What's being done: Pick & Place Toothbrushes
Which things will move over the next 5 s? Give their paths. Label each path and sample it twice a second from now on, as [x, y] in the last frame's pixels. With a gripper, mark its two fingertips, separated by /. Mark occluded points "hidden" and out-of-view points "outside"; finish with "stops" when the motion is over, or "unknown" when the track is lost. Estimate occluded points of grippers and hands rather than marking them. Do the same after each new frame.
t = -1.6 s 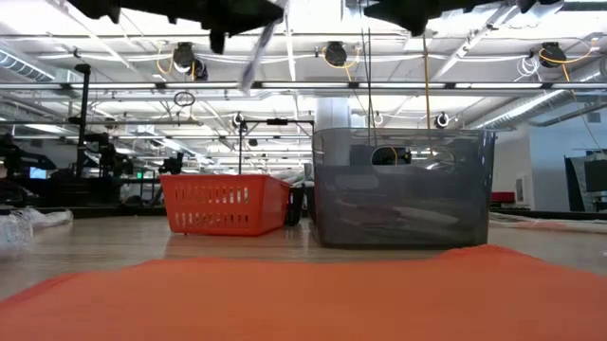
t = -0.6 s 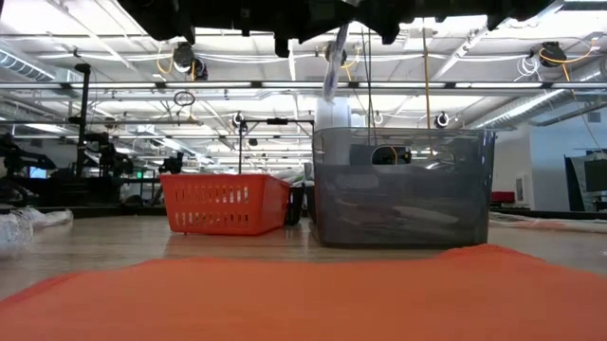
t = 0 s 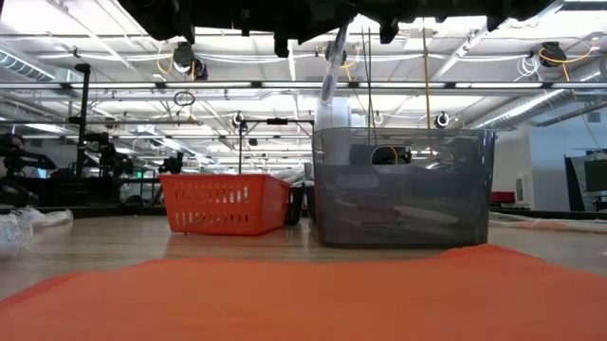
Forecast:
wrapped purple toothbrush: [338, 45] [343, 44] [354, 49] [379, 61] [403, 79] [409, 106] [405, 124] [398, 140] [395, 188] [395, 198] [395, 198]
robot's left gripper: [352, 15]/[355, 10] [351, 21]/[354, 16] [311, 30]/[316, 24] [298, 40]/[303, 34] [297, 41]/[303, 35] [297, 43]/[302, 38] [295, 46]/[300, 41] stops
robot's right gripper: outside outside/[339, 1] outside [364, 8]/[363, 10] [376, 35]/[375, 38] [376, 84]/[375, 87] [384, 101]/[381, 110] [376, 89]/[369, 111] [389, 69]/[379, 92] outside/[556, 102] outside

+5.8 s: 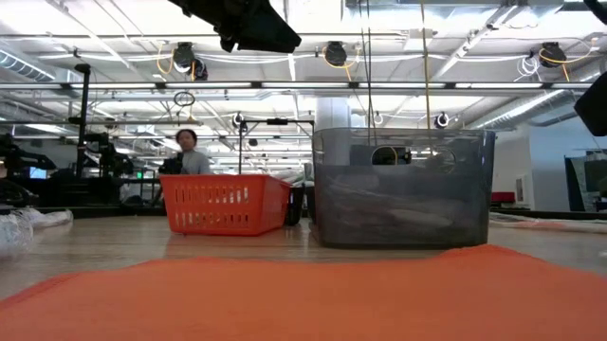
wrapped green toothbrush: hidden hidden [585, 24] [492, 17] [408, 11] [379, 15] [354, 19] [345, 23] [344, 25] stops
robot's left gripper: [295, 48]/[300, 42] [295, 48]/[300, 42] [295, 47]/[301, 41] [303, 29]/[308, 20] outside outside outside outside outside outside outside
robot's right gripper: outside outside outside [486, 1]/[485, 3] outside outside [349, 5]/[349, 6] [339, 15]/[338, 16] [338, 17]/[338, 18] stops

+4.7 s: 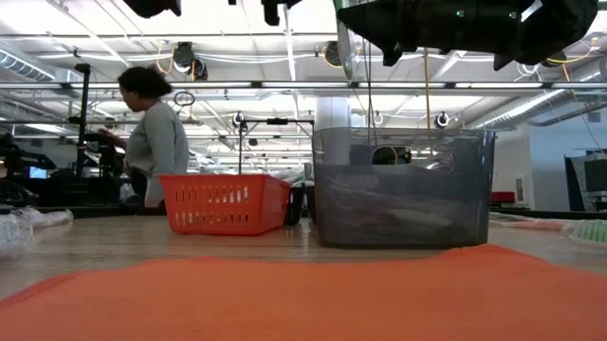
wrapped green toothbrush: [344, 27] [343, 29] [310, 65] [278, 100] [245, 135] [242, 146] [239, 168] [234, 183] [228, 194] stops
robot's left gripper: outside outside [306, 9]/[306, 9] [281, 71]/[281, 71] [275, 110]/[275, 110] [272, 120]/[273, 120] [269, 142]/[273, 140] [267, 141]/[278, 136] [244, 150]/[256, 147] [126, 154]/[140, 160] [43, 173]/[63, 181]
robot's right gripper: [338, 18]/[338, 19] [338, 23]/[337, 26] [340, 21]/[339, 33] [341, 25]/[341, 37] [341, 27]/[341, 38] [341, 28]/[341, 39] [342, 30]/[341, 40] [342, 33]/[341, 44] stops

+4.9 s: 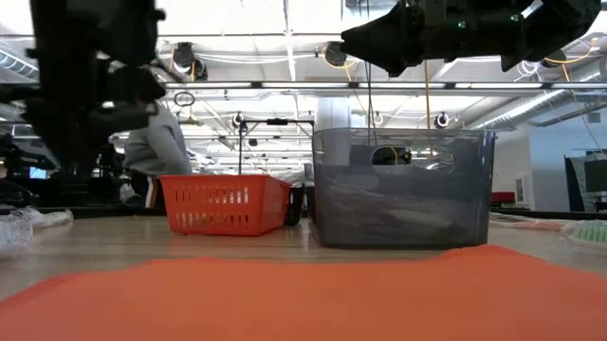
wrapped lavender toothbrush: [40, 219] [40, 219] [40, 219] [44, 219] [68, 214] [156, 118] [237, 65] [311, 30] [350, 51] [357, 49] [358, 50]
robot's left gripper: [66, 165]/[85, 172] [20, 183]/[43, 193] [39, 202]/[63, 208] [22, 222]/[43, 227] [43, 219]/[44, 219] [143, 134]/[143, 134] [236, 67]/[236, 67] [309, 37]/[309, 37] [341, 67]/[341, 66] stops
robot's right gripper: [342, 37]/[341, 47] [342, 37]/[341, 47] [342, 37]/[341, 47] [342, 37]/[341, 47] [342, 37]/[341, 47] [342, 43]/[341, 53] [342, 40]/[341, 52] [343, 23]/[341, 37] [343, 24]/[341, 34] [342, 34]/[342, 34] [342, 36]/[342, 36]

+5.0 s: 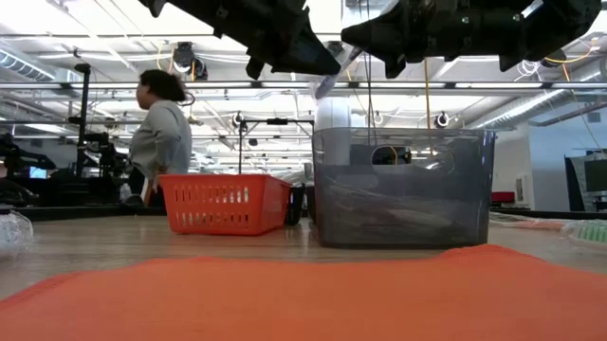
wrapped lavender toothbrush: [358, 50] [361, 52] [390, 76] [411, 95] [421, 108] [419, 124] [409, 132] [401, 153] [398, 189] stops
robot's left gripper: [337, 69]/[338, 67] [328, 79]/[337, 74] [322, 75]/[333, 71] [323, 75]/[333, 71] [323, 76]/[333, 71] [322, 78]/[333, 74] [317, 92]/[327, 89] [312, 100]/[323, 98] [306, 108]/[317, 107] [296, 120]/[307, 119] [299, 117]/[310, 117]
robot's right gripper: [342, 36]/[342, 36] [343, 41]/[343, 42] [364, 56]/[364, 57] [393, 85]/[392, 85] [407, 117]/[407, 118] [403, 124]/[398, 132] [392, 100]/[381, 127] [381, 108]/[372, 132] [398, 106]/[390, 126] [465, 133]/[465, 142] [523, 187]/[526, 188]

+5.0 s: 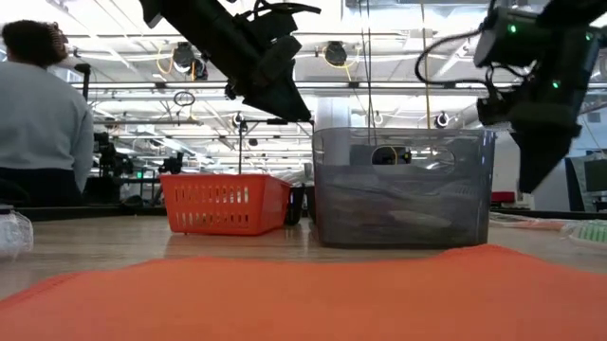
wrapped orange toothbrush: [544, 224] [544, 224] [547, 224] [547, 224] [542, 206] [527, 165] [445, 89] [408, 43] [393, 37] [387, 41] [384, 47]
robot's left gripper: [299, 117]/[310, 117] [305, 110]/[317, 108] [309, 104]/[321, 102] [309, 104]/[321, 102] [309, 104]/[321, 102] [310, 104]/[321, 101] [332, 80]/[343, 70] [356, 14]/outside [358, 0]/outside outside [361, 3]/[361, 2]
robot's right gripper: [523, 187]/[526, 188] [550, 217]/[554, 216] [561, 233]/[565, 232] [565, 233]/[565, 233] [545, 204]/[545, 204] [520, 169]/[520, 169] [440, 96]/[440, 97] [403, 41]/[402, 43] [386, 40]/[385, 42] [385, 39]/[385, 41] [387, 32]/[385, 38]

